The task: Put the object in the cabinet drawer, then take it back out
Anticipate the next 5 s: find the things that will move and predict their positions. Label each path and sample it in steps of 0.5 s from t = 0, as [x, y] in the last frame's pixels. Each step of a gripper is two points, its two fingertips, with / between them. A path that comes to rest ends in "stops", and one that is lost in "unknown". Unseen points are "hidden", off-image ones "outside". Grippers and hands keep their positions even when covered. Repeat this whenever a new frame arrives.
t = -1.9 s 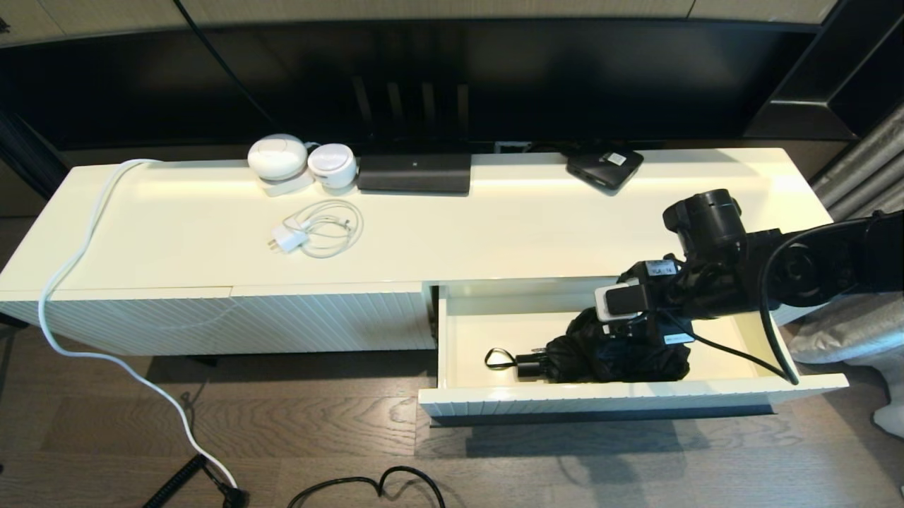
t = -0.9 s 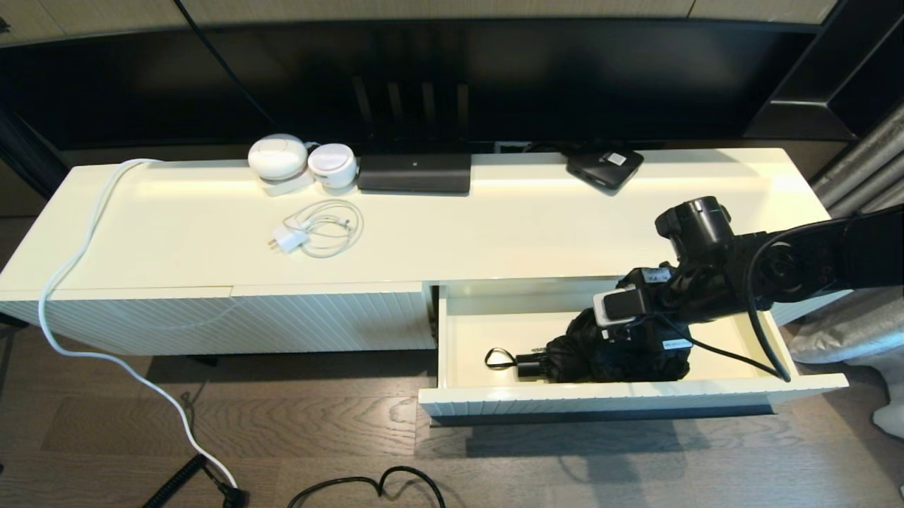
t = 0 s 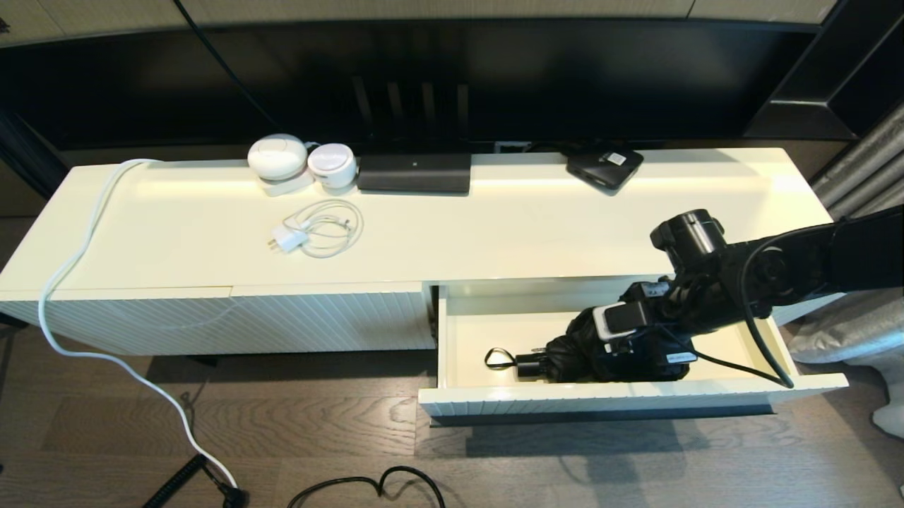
black folded umbrella: [610, 350] [610, 351] [610, 353] [608, 354] [610, 349] [620, 334] [643, 317] [674, 270] [656, 217] [631, 215] [624, 219]
robot's right gripper: [641, 357]/[625, 295] [634, 366]/[618, 306] [630, 374]/[613, 315] [623, 362]/[615, 331] [627, 343]/[625, 333] [642, 329]/[640, 318] [679, 314]/[677, 304] [727, 264]/[727, 254] [699, 208]/[700, 200] [662, 208]/[663, 202] [652, 212]/[653, 205]

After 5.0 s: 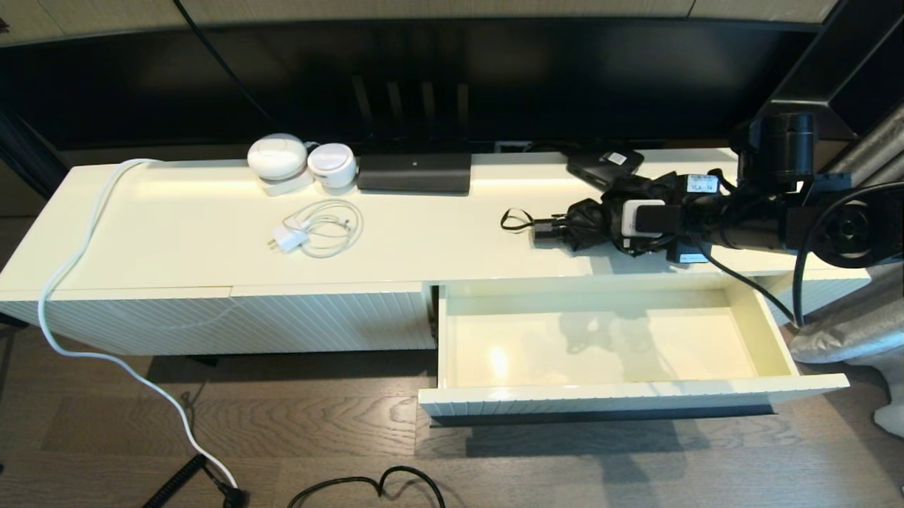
robot's right gripper: [652, 212]/[653, 205] [655, 223]/[661, 180] [716, 257]/[717, 185] [769, 354]/[759, 288] [753, 423]/[752, 421] [725, 482]/[724, 479] [689, 460]/[689, 458] [694, 461]/[694, 459] [662, 430]/[663, 429] [635, 406]/[636, 404] [629, 400]/[630, 399]

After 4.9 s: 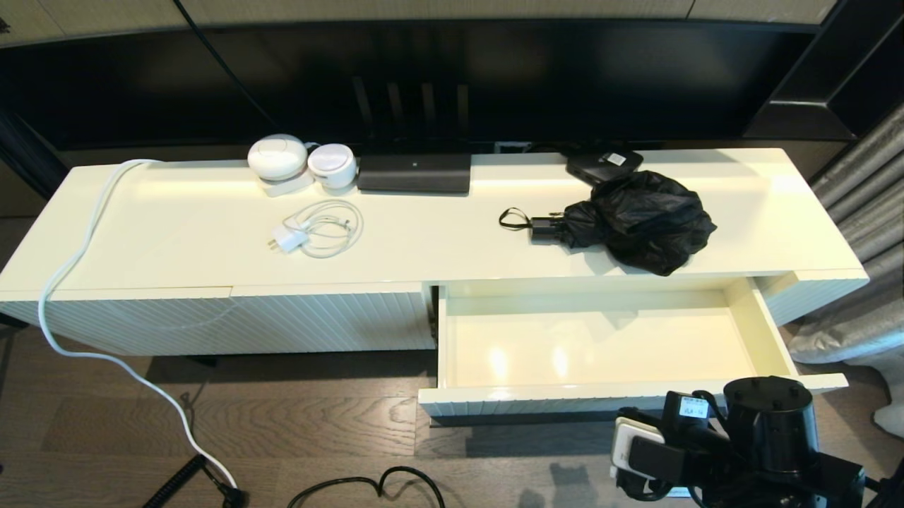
cream drawer with black handle: [619, 353] [617, 345] [614, 332] [610, 320] [606, 307] [602, 296] [600, 291] [599, 287] stops
robot's right gripper: [628, 402]/[628, 401] [628, 387]/[628, 385] [625, 364]/[626, 362] [623, 346]/[624, 345] [613, 327]/[614, 326] [604, 312]/[605, 310] [602, 300]/[603, 299] [603, 296]/[603, 295] [614, 309]/[615, 308] [689, 331]/[690, 329] [871, 401]/[873, 400]

